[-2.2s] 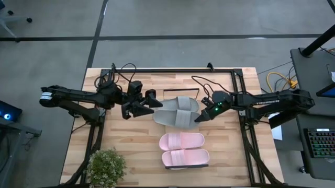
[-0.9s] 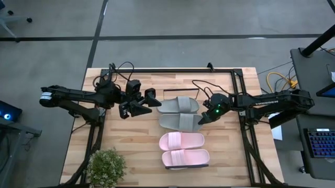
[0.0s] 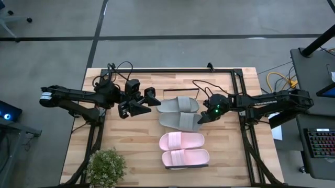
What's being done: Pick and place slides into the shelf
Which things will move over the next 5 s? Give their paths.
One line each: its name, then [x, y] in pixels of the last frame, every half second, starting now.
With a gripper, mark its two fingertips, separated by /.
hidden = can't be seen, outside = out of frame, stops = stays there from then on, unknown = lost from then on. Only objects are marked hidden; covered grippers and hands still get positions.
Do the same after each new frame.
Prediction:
robot's left gripper: [161, 104]/[152, 110] [161, 104]/[152, 110] [160, 104]/[152, 110] [161, 104]/[152, 110] [161, 104]/[152, 110] [160, 104]/[152, 110] [160, 106]/[151, 112] [157, 104]/[149, 110] [146, 95]/[142, 102] [139, 88]/[138, 94] [136, 90]/[136, 93]
robot's right gripper: [198, 123]/[199, 123] [195, 126]/[196, 126] [195, 126]/[196, 126] [195, 126]/[196, 126] [195, 127]/[197, 126] [195, 125]/[198, 125] [196, 124]/[199, 123] [200, 117]/[203, 115] [195, 100]/[197, 99] [211, 84]/[211, 83] [219, 77]/[219, 77]

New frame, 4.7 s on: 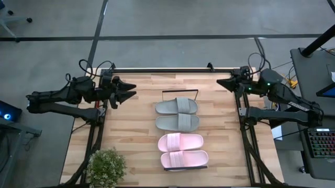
robot's left gripper: [136, 86]/[136, 92] [136, 91]/[136, 91] [128, 90]/[128, 90] [126, 94]/[126, 94] [126, 98]/[126, 98] [129, 103]/[129, 103] [130, 105]/[130, 105] [131, 105]/[131, 105] [133, 109]/[133, 109] stops
robot's right gripper: [215, 82]/[215, 81] [221, 76]/[221, 76] [228, 70]/[228, 70] [227, 74]/[227, 74] [229, 77]/[229, 77] [226, 81]/[226, 81] [225, 85]/[225, 85] [219, 90]/[219, 90] [213, 99]/[213, 99] [212, 102]/[212, 102] [212, 102]/[212, 102]

